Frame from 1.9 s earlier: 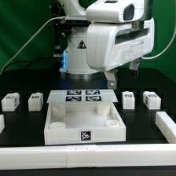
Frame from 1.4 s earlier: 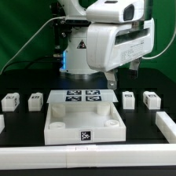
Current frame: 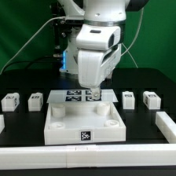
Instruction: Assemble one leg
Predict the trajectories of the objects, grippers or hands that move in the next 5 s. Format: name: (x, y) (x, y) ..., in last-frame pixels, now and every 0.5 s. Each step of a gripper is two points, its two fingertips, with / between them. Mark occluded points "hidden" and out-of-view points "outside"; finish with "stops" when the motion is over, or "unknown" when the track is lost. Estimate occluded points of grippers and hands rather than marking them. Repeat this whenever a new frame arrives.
white square tabletop: (84, 122) (84, 122) (84, 122) (84, 122) (84, 122) (84, 122) (85, 121) (87, 120) (89, 121) (95, 123) (112, 131)
gripper: (100, 97)/(108, 86) (98, 97)/(106, 87) (94, 100)/(96, 89) (88, 102)/(86, 91) (89, 106)/(83, 94) (82, 110)/(77, 98) (79, 112)/(76, 104) (77, 108)/(77, 107) (77, 108)/(77, 107) (85, 111)/(85, 109) (101, 118)/(101, 116)

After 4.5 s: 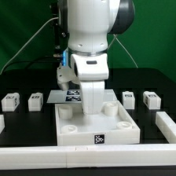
white square tabletop: (95, 123) (112, 131) (125, 133) stops
gripper: (85, 111)/(85, 109) (101, 118)/(101, 116) (113, 120)/(113, 118) (114, 120)/(113, 117) (114, 126)/(110, 111) (114, 120)/(110, 105) (107, 97)/(105, 85) (104, 98)/(109, 86) (104, 95)/(123, 88) (118, 91)/(144, 90) (138, 92)/(164, 90)

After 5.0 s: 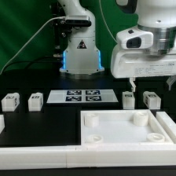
white table leg with tags: (152, 100) (152, 100) (152, 100) (152, 100) (152, 100) (152, 100) (152, 100) (150, 97) (150, 88) (148, 83) (146, 81)
gripper: (138, 92)/(164, 90) (140, 92)/(165, 91) (140, 90)/(164, 89) (142, 93)/(166, 92) (144, 100)/(167, 99) (141, 103)/(164, 101) (140, 103)/(162, 102) (146, 103)/(156, 102) (147, 96)/(157, 95) (140, 79)/(151, 79) (144, 83)/(156, 83)

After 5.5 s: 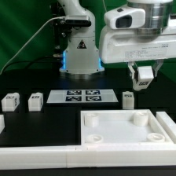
white table leg with tags: (143, 78) (145, 82) (146, 83) (149, 91) (151, 98) (155, 106) (160, 111) (159, 112) (157, 115) (159, 119) (161, 120)
gripper: (137, 77)/(149, 76) (138, 78)/(152, 77) (139, 79)/(154, 77) (143, 79)/(158, 77) (144, 85)/(160, 83) (148, 101)/(164, 99) (153, 104)/(168, 102) (152, 105)/(167, 103) (149, 108)/(164, 106) (153, 114)/(168, 112) (154, 112)/(169, 110)

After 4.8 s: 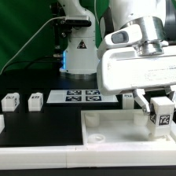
white square tabletop: (125, 133) (125, 133) (125, 133) (125, 133) (125, 133) (125, 133) (125, 133) (125, 133) (126, 132) (128, 132) (130, 132)
gripper: (154, 114)/(168, 112) (144, 112)/(174, 109) (142, 106)/(174, 102) (140, 101)/(173, 98) (143, 101)/(174, 94) (145, 105)/outside (143, 111)/(174, 103) (152, 109)/(167, 105) (152, 108)/(168, 105) (156, 106)/(174, 108) (160, 105)/(173, 110)

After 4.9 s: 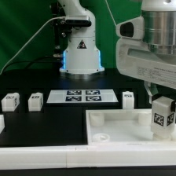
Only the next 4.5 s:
gripper: (159, 105)/(174, 110) (160, 103)/(174, 112) (146, 103)/outside (142, 108)/outside (142, 112)/(173, 103) (151, 110)/(165, 106) (151, 109)/(166, 106) (154, 107)/(171, 108) (161, 105)/(174, 110) (159, 103)/outside

